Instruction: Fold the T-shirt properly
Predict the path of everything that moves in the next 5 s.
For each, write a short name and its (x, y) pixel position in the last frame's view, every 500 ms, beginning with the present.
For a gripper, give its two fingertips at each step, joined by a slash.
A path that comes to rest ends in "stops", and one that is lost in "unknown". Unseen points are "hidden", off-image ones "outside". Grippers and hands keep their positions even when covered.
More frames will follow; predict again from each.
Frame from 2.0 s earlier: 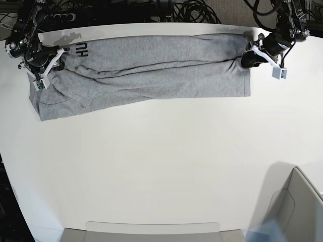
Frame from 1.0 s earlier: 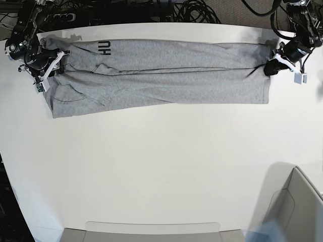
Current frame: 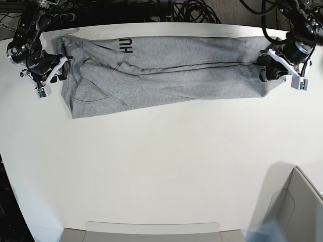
robot's left gripper: (268, 71)/(267, 71) (269, 77)/(269, 77) (290, 67)/(285, 67) (296, 67)/(288, 69) (280, 64)/(272, 65) (281, 61)/(273, 63) (291, 70)/(283, 71) (285, 65)/(277, 66) (283, 59)/(276, 60) (274, 51)/(267, 52) (262, 54)/(257, 54)
robot's right gripper: (62, 79)/(54, 81) (62, 79)/(54, 81) (62, 81)/(54, 83) (69, 80)/(61, 82) (68, 78)/(60, 80) (67, 80)/(59, 82) (67, 80)/(59, 82) (72, 79)/(64, 82) stops

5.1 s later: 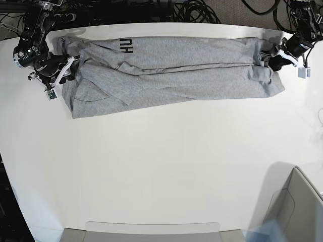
grey T-shirt with black lettering: (168, 72) (173, 71) (176, 70) (179, 70) (166, 71) (156, 72) stops
robot's left gripper: (259, 53)/(258, 53) (285, 54)/(284, 54) (290, 59)/(289, 59) (290, 72)/(289, 72) (241, 72)/(240, 71) (206, 72)/(205, 72) (186, 68)/(185, 68) (191, 71)/(184, 66) (208, 67)/(208, 67) (198, 68)/(198, 68) (168, 95)/(168, 95)
robot's right gripper: (70, 79)/(62, 82) (71, 79)/(63, 81) (71, 79)/(63, 81) (71, 79)/(63, 82) (72, 79)/(64, 81) (79, 79)/(71, 81) stops

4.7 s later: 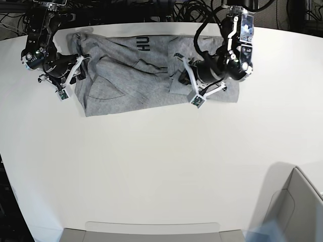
robot's left gripper: (181, 74)/(181, 74) (169, 108)/(167, 107) (170, 199)/(168, 197) outside outside outside outside outside (218, 211)/(188, 210) (194, 127)/(171, 120) (212, 105)/(208, 104)
robot's right gripper: (81, 79)/(73, 82) (80, 79)/(72, 82) (81, 80)/(73, 83) (81, 80)/(73, 83) (87, 80)/(79, 83) (87, 83)/(79, 86) (87, 80)/(79, 83) (87, 80)/(79, 83) (82, 88)/(74, 91) (56, 92)/(47, 94) (49, 92)/(41, 95)

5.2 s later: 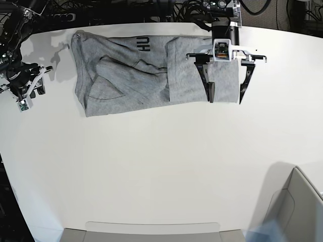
robot's left gripper: (229, 101)/(206, 97) (244, 98)/(224, 97) (213, 96)/(203, 97) (246, 88)/(241, 92) (245, 91)/(244, 92) (247, 86)/(245, 93) (244, 84)/(241, 90) (244, 84)/(240, 90) (232, 83)/(228, 89) stops
robot's right gripper: (41, 93)/(33, 96) (40, 93)/(32, 96) (39, 91)/(31, 93) (39, 91)/(31, 93) (39, 91)/(31, 93) (44, 93)/(36, 95) (56, 85)/(48, 86) (67, 86)/(60, 87) (92, 86)/(85, 87) (76, 89)/(69, 88) (88, 86)/(81, 85)

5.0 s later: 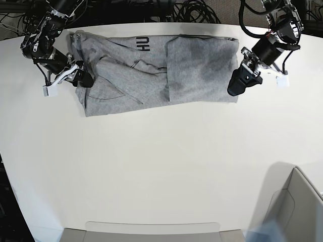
grey T-shirt with black lettering: (154, 72) (155, 71) (159, 71) (144, 80) (117, 89) (125, 91) (138, 90) (140, 89) stops
robot's left gripper: (232, 83)/(228, 89) (231, 83)/(228, 89) (231, 83)/(228, 89) (232, 85)/(228, 90) (234, 78)/(230, 83) (241, 69)/(237, 73) (271, 65)/(267, 71) (270, 65)/(266, 70) (270, 69)/(266, 74) (270, 68)/(266, 73) (259, 67)/(255, 72)
robot's right gripper: (88, 86)/(81, 85) (102, 88)/(96, 87) (118, 84)/(111, 85) (95, 96)/(93, 96) (57, 108)/(55, 108) (97, 106)/(94, 108) (142, 107)/(139, 108) (152, 98)/(144, 102) (165, 101)/(151, 109) (103, 117)/(101, 117) (81, 95)/(80, 95)

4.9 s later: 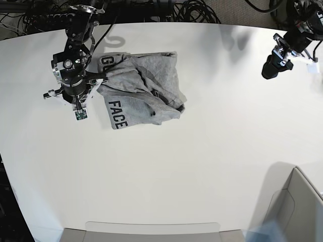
grey T-shirt with black lettering: (140, 89) (145, 89) (148, 87) (150, 85) (151, 87) (153, 89) (153, 91) (159, 96) (167, 101) (183, 107) (199, 112)
robot's left gripper: (264, 68)/(260, 73) (258, 67)/(254, 72) (257, 66)/(253, 71) (257, 66)/(253, 71) (256, 67)/(253, 71) (252, 66)/(249, 70) (252, 69)/(249, 74) (214, 76)/(211, 81) (157, 66)/(150, 65) (200, 89)/(194, 90) (235, 122)/(228, 125)
robot's right gripper: (79, 102)/(77, 102) (112, 81)/(112, 81) (160, 77)/(159, 77) (154, 99)/(154, 99) (168, 95)/(168, 95) (177, 126)/(177, 126) (170, 113)/(170, 113) (193, 147)/(193, 147) (120, 136)/(120, 136) (141, 100)/(141, 100) (136, 98)/(136, 98)

